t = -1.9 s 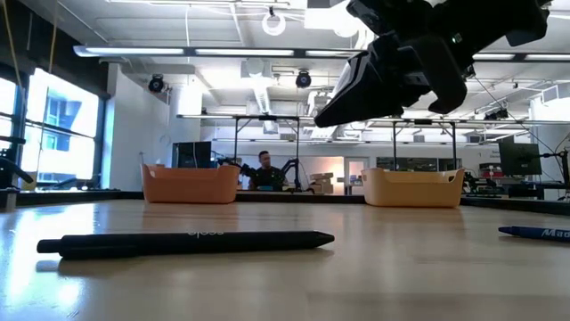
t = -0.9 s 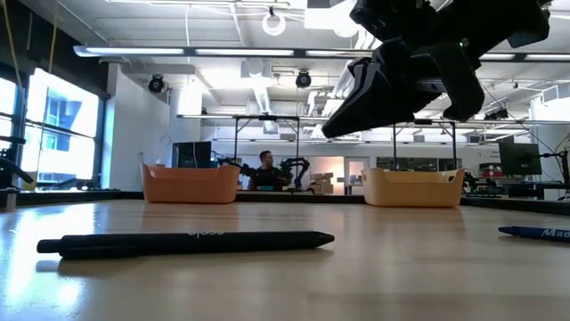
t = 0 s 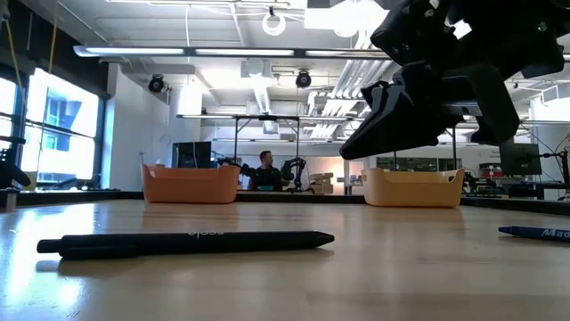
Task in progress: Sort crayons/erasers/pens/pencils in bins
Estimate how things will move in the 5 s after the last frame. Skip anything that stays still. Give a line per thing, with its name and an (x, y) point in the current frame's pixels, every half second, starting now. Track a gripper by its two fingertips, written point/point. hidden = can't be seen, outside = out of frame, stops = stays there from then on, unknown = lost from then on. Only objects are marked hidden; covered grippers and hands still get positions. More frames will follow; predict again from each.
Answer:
black pen: (185, 243) (185, 243) (185, 243) (185, 243) (185, 243) (185, 243) (182, 235) (276, 193) (367, 138) (397, 146) (414, 167)
robot's left gripper: outside outside (145, 75)/(145, 75) (221, 60)/(221, 60) (225, 79)/(225, 79) (225, 83)/(225, 83) (224, 86)/(224, 86) (226, 89)/(226, 89) stops
robot's right gripper: (342, 154)/(342, 154) (346, 155)/(346, 155) (343, 148)/(343, 148) (326, 120)/(326, 120) (310, 185)/(297, 183) (313, 237)/(300, 230) (307, 248)/(303, 245) (341, 188)/(340, 187) (406, 121)/(407, 120) (419, 135)/(419, 134) (429, 164)/(428, 163)

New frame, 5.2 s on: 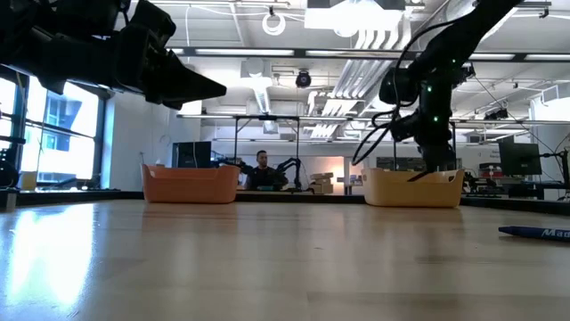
blue crayon: (547, 234) (547, 234) (547, 234) (547, 234) (547, 234) (547, 234) (531, 227) (449, 194) (299, 118) (262, 68) (255, 33)
robot's left gripper: (226, 90)/(226, 90) (226, 90)/(226, 90) (226, 90)/(226, 90) (226, 91)/(226, 91) (226, 90)/(226, 90) (226, 90)/(226, 90) (226, 91)/(226, 91) (226, 91)/(226, 91) (227, 76)/(227, 76) (239, 34)/(237, 30) (250, 27)/(245, 16)
robot's right gripper: (431, 173)/(430, 172) (430, 168)/(430, 162) (442, 137)/(442, 136) (453, 131)/(453, 131) (558, 184)/(558, 184) outside outside (497, 204)/(496, 204) (304, 154)/(304, 154) (260, 64)/(260, 64) (258, 54)/(258, 54)

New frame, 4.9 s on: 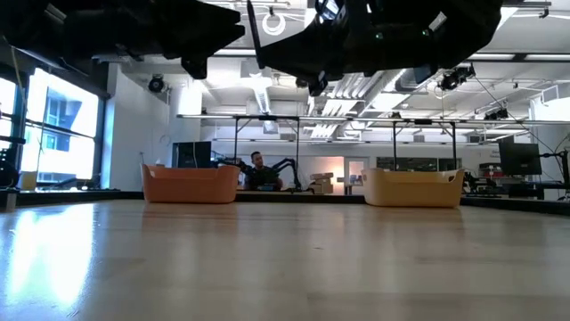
blue crayon: (255, 33) (255, 32) (255, 26) (238, 75) (218, 137) hidden hidden hidden hidden hidden hidden
robot's left gripper: (243, 28)/(239, 17) (266, 20)/(264, 13) (265, 12)/(265, 11) (248, 75)/(248, 75) (229, 144)/(229, 144) (217, 177)/(217, 177) (220, 163)/(223, 165) (248, 118)/(248, 118) (238, 69)/(238, 68) (203, 62)/(203, 62) (180, 54)/(180, 54)
robot's right gripper: (259, 55)/(259, 56) (258, 53)/(258, 54) (259, 58)/(259, 66) (286, 140)/(288, 140) (305, 142)/(305, 141) (324, 123)/(324, 123) (325, 125)/(325, 125) (310, 140)/(310, 140) (365, 109)/(365, 109) (395, 104)/(395, 104) (410, 108)/(410, 108)

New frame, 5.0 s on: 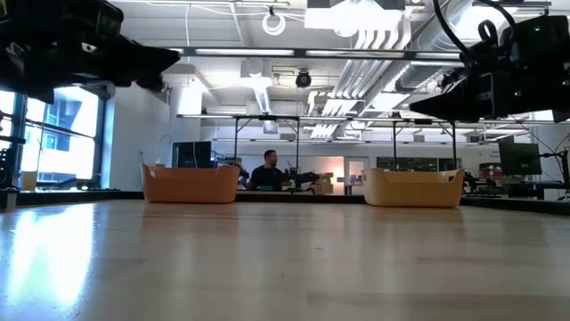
robot's left gripper: (180, 54)/(180, 54) (166, 45)/(166, 45) (161, 52)/(161, 52) (152, 64)/(152, 64) (156, 71)/(156, 71) (154, 61)/(154, 61) stops
robot's right gripper: (410, 108)/(410, 108) (415, 95)/(415, 95) (425, 91)/(425, 91) (433, 86)/(433, 86) (436, 75)/(436, 75) (437, 81)/(437, 81) (437, 75)/(437, 75) (435, 88)/(435, 88) (432, 106)/(432, 106) stops

